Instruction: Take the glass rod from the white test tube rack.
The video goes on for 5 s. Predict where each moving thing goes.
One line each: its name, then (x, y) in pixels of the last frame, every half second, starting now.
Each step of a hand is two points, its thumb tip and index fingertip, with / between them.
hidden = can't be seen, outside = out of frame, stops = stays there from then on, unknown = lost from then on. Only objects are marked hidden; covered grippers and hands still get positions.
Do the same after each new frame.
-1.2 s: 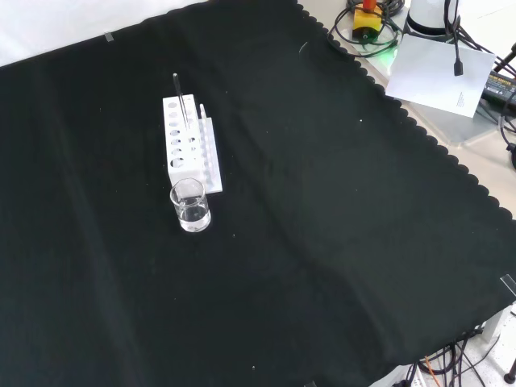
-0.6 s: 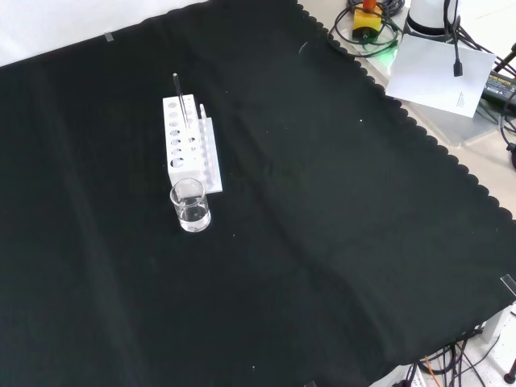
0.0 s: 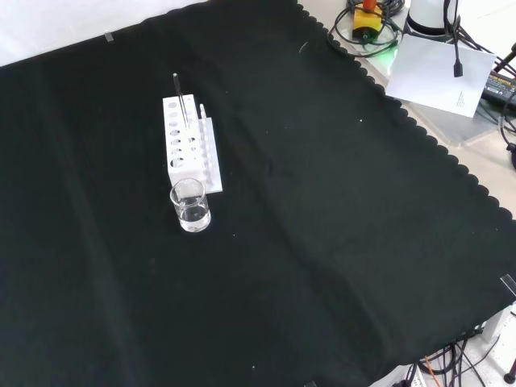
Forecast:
white robot hand: outside outside outside outside (199, 28)/(134, 15) (193, 47)/(130, 38) (187, 60)/(129, 56) (188, 69)/(136, 67) (188, 76)/(147, 76) (187, 82)/(159, 84) (181, 86)/(169, 86)

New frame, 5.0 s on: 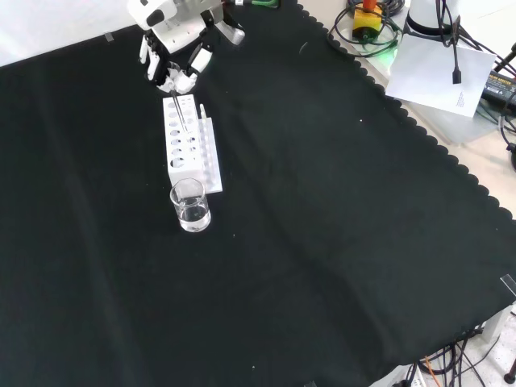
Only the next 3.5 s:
glass rod: (181, 118) (181, 118) (181, 118) (182, 117) (182, 113) (182, 95) (186, 73) (196, 64)
white robot hand: (181, 86)/(169, 86) (186, 89)/(162, 91) (192, 91)/(156, 96) (189, 93)/(165, 96) (185, 89)/(172, 92) (187, 65)/(173, 67) (192, 33)/(177, 34) (204, 20)/(189, 22)

